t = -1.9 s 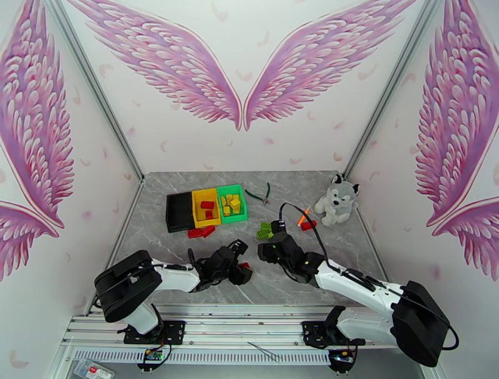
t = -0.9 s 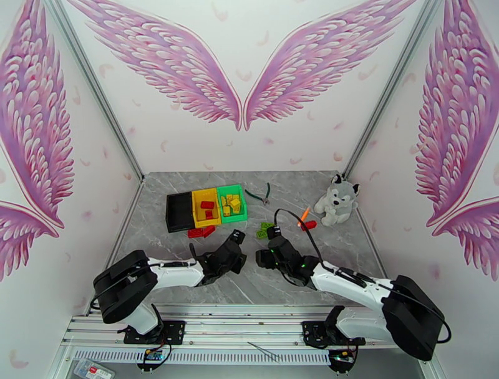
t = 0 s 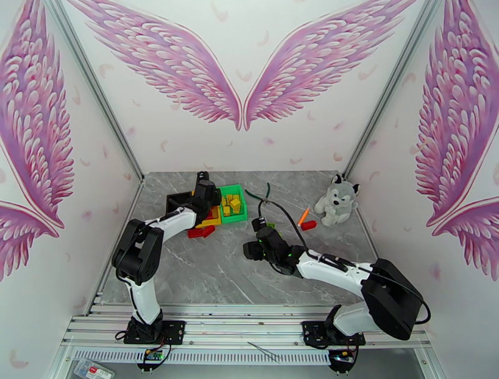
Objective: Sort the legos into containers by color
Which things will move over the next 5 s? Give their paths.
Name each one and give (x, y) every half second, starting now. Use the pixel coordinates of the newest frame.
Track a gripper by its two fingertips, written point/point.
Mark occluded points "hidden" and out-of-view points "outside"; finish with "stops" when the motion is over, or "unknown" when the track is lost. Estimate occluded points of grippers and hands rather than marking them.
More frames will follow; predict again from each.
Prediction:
left gripper: (211, 191)/(220, 192) (206, 198)/(219, 201) (200, 219)/(214, 222) (201, 223)/(215, 226) (204, 224)/(219, 227) (209, 225)/(224, 230) (213, 226)/(227, 232) (212, 230)/(226, 235) (213, 229)/(227, 233) (215, 230)/(227, 234) (218, 232)/(227, 236)

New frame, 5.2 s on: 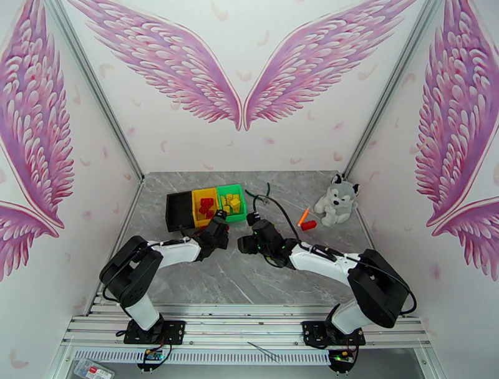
red lego brick: (202, 231) hidden hidden hidden hidden hidden hidden hidden (216, 228) (210, 205) (203, 209)
left gripper: (218, 232)/(227, 236) (212, 230)/(222, 234) (205, 228)/(218, 231) (199, 226)/(213, 228) (203, 228)/(218, 231) (208, 229)/(222, 233) (211, 230)/(224, 233) (212, 230)/(220, 233) (210, 225)/(218, 228) (201, 198)/(210, 200) (225, 203)/(238, 207)
right gripper: (240, 251)/(239, 239) (241, 251)/(240, 239) (242, 251)/(241, 239) (243, 251)/(242, 239) (243, 251)/(242, 239) (242, 250)/(241, 238) (241, 250)/(241, 237) (241, 249)/(241, 237) (244, 248)/(243, 236) (249, 246)/(248, 233) (271, 237)/(272, 225)

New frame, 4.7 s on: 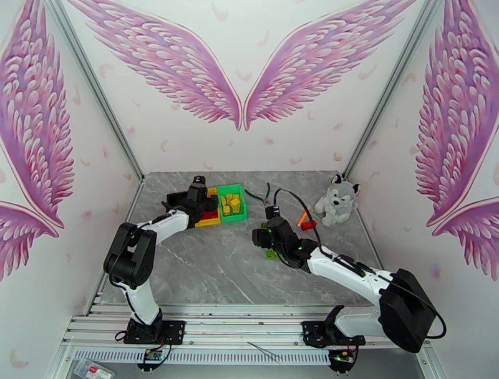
red lego brick: (308, 225) (308, 225) hidden hidden (297, 222) (264, 211) (230, 200) (205, 203) (201, 206) stops
left gripper: (203, 196)/(217, 197) (239, 207)/(252, 213) (245, 221)/(257, 229) (241, 221)/(252, 228) (236, 220)/(248, 227) (221, 221)/(234, 226) (205, 223)/(219, 226) (188, 228)/(202, 227) (199, 234)/(212, 235) (231, 235)/(243, 241) (244, 235)/(254, 241)
right gripper: (254, 243)/(254, 231) (282, 233)/(285, 221) (298, 227)/(304, 217) (297, 225)/(302, 216) (292, 226)/(296, 219) (260, 218)/(262, 211) (227, 210)/(229, 202) (206, 208)/(207, 199) (218, 216)/(218, 204) (258, 231)/(258, 218) (270, 236)/(271, 223)

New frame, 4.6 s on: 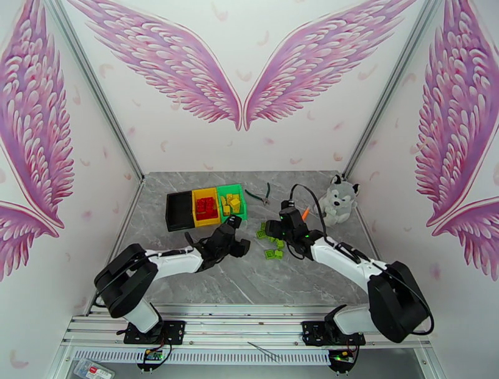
green lego brick: (262, 234) hidden hidden hidden hidden hidden hidden hidden (179, 211) stops
left gripper: (238, 236)/(249, 243) (246, 234)/(255, 241) (253, 233)/(261, 240) (261, 232)/(267, 239) (228, 222)/(236, 225) (193, 211)/(201, 211) (188, 209)/(198, 210) (206, 214)/(217, 216) (223, 218)/(236, 223) (220, 219)/(234, 223) (211, 218)/(225, 221)
right gripper: (267, 234)/(267, 221) (271, 236)/(272, 224) (274, 239)/(276, 226) (278, 241)/(280, 228) (264, 237)/(265, 225) (257, 236)/(258, 223) (257, 235)/(258, 222) (259, 234)/(259, 221) (261, 232)/(261, 220) (266, 225)/(267, 216) (262, 224)/(263, 216)

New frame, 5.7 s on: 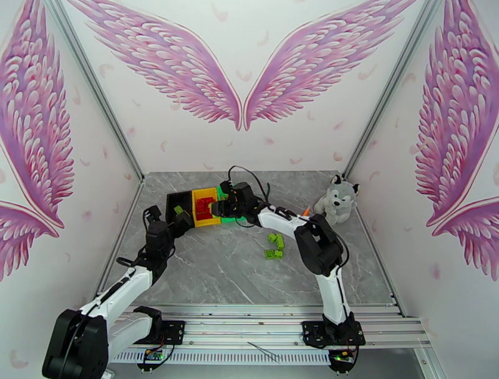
green lego brick: (211, 208) (183, 200) (182, 212) stops
green lego brick: (280, 241) hidden hidden (280, 241) (280, 241) hidden hidden (270, 226) (226, 218) (186, 214) (176, 214)
left gripper: (174, 215)/(187, 213) (159, 221)/(172, 216) (160, 222)/(172, 218) (198, 226)/(212, 228) (239, 236)/(251, 244) (243, 234)/(254, 241) (234, 229)/(246, 234) (222, 222)/(235, 225) (186, 221)/(199, 219) (157, 224)/(170, 219) (156, 227)/(167, 222)
right gripper: (212, 213)/(212, 204) (185, 203)/(185, 194) (180, 207)/(181, 195) (220, 209)/(220, 197) (271, 239)/(272, 228) (273, 247)/(275, 236) (270, 243)/(271, 232) (265, 235)/(266, 226) (223, 225)/(224, 216) (187, 218)/(187, 209) (181, 211)/(181, 198)

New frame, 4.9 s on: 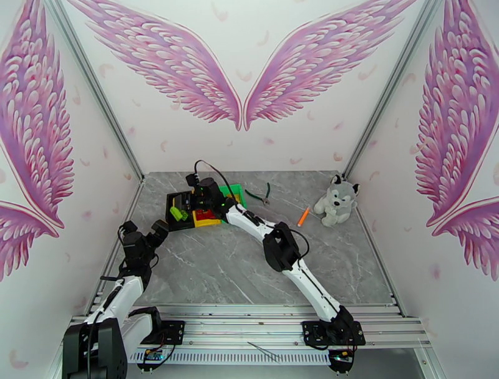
left gripper: (150, 227)/(162, 221) (176, 227)/(188, 224) (201, 226)/(214, 227) (226, 226)/(239, 230) (220, 225)/(234, 228) (215, 224)/(229, 226) (204, 223)/(218, 225) (185, 224)/(198, 223) (166, 225)/(179, 222) (178, 227)/(191, 226) (210, 231)/(224, 233)
right gripper: (175, 208)/(175, 196) (203, 221)/(204, 208) (231, 233)/(232, 221) (259, 246)/(260, 234) (256, 243)/(257, 233) (253, 241)/(254, 232) (241, 235)/(242, 227) (215, 225)/(216, 217) (189, 214)/(190, 206) (202, 219)/(202, 209) (240, 233)/(240, 221)

